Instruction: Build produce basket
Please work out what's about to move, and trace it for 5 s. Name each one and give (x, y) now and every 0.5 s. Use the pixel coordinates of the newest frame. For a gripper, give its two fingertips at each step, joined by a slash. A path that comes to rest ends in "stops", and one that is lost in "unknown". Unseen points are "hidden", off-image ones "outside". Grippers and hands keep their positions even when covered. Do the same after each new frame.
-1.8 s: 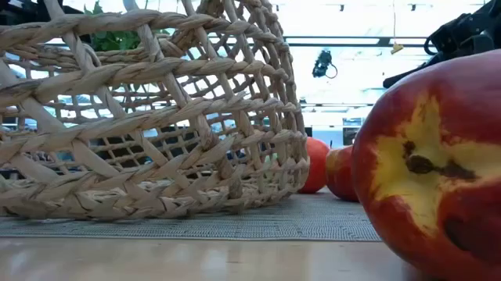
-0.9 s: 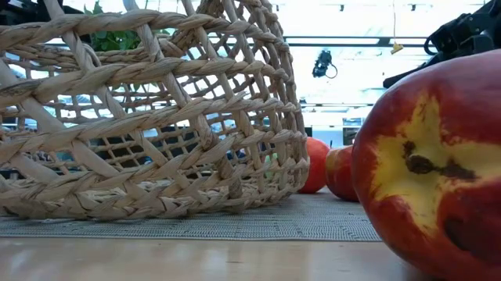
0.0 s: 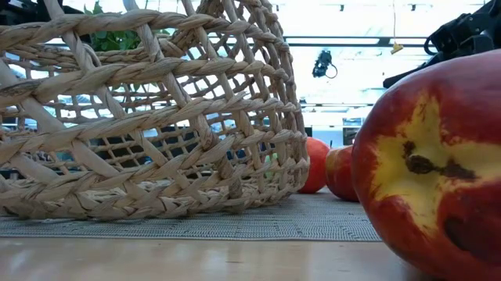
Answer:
right gripper: (384, 84)/(388, 85) (384, 84)/(388, 85) (384, 84)/(388, 85) (383, 69)/(386, 66) (381, 50)/(380, 42) (375, 65)/(375, 59) (362, 92)/(362, 87) (346, 124)/(349, 119) (335, 147)/(351, 146) (334, 167)/(359, 166) (328, 156)/(344, 149)

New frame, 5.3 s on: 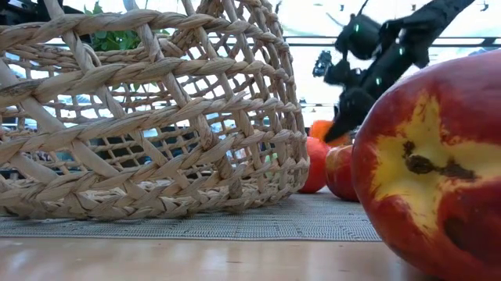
orange: (327, 135) (316, 95) (305, 55) (296, 23) (294, 21) (292, 19) hidden hidden hidden hidden hidden
right gripper: (324, 141)/(331, 127) (311, 108)/(318, 83) (298, 74)/(305, 39) (288, 47)/(294, 3) (287, 45)/(291, 1) (284, 36)/(287, 0) (278, 0)/(283, 0) outside outside outside outside

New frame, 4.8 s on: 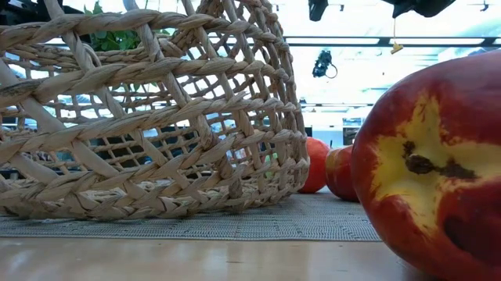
left gripper: (91, 41)/(88, 35) (91, 41)/(88, 35) (91, 41)/(88, 35) (91, 41)/(88, 35) (91, 41)/(88, 35) (91, 41)/(88, 35) (90, 41)/(87, 35) (85, 36)/(80, 30) (77, 17)/(69, 14) outside outside

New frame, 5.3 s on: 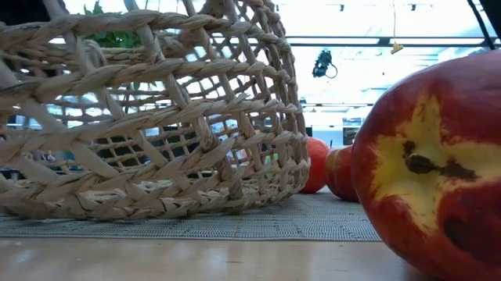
woven basket: (146, 108) (181, 105) (176, 107) stops
right gripper: outside outside outside outside outside outside (152, 18)/(154, 0) (154, 21)/(157, 0) (156, 20)/(158, 0) (158, 16)/(157, 0) (161, 11)/(154, 0)
left gripper: (52, 72)/(43, 61) (91, 62)/(81, 56) (91, 51)/(81, 46) (93, 42)/(82, 38) (88, 33)/(80, 27) (90, 28)/(80, 23) (96, 17)/(83, 15) (98, 3)/(86, 0) outside outside outside

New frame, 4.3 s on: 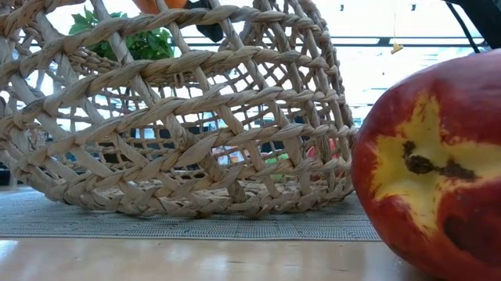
orange: (160, 0) (159, 0) (158, 0) (157, 0) (171, 9) (186, 17) (201, 44) (216, 75) (232, 107) (244, 142) (251, 163)
right gripper: (157, 18)/(158, 0) (160, 13)/(155, 0) (163, 8)/(152, 0) (166, 3)/(149, 0) outside outside outside outside outside outside outside
left gripper: outside outside outside outside outside (186, 41)/(182, 0) (194, 67)/(195, 23) (204, 101)/(213, 52) (214, 134)/(230, 81) (205, 111)/(235, 76) (200, 97)/(238, 73)

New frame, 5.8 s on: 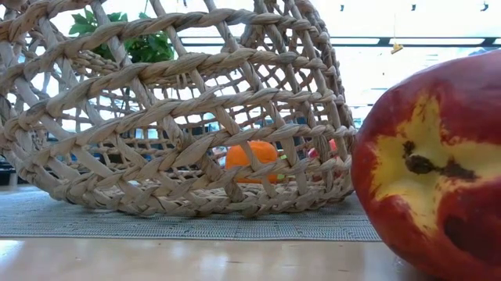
right gripper: outside (321, 11)/(312, 0) (329, 23)/(320, 2) (338, 37)/(336, 9) (341, 53)/(343, 24) (333, 60)/(334, 34) (330, 50)/(328, 24) (335, 64)/(330, 44) (329, 88)/(322, 72) (315, 105)/(305, 92) (307, 115)/(296, 103)
left gripper: outside outside (83, 31)/(110, 4) (84, 35)/(107, 8) (80, 37)/(98, 13) (84, 39)/(96, 18) (99, 42)/(110, 24) stops

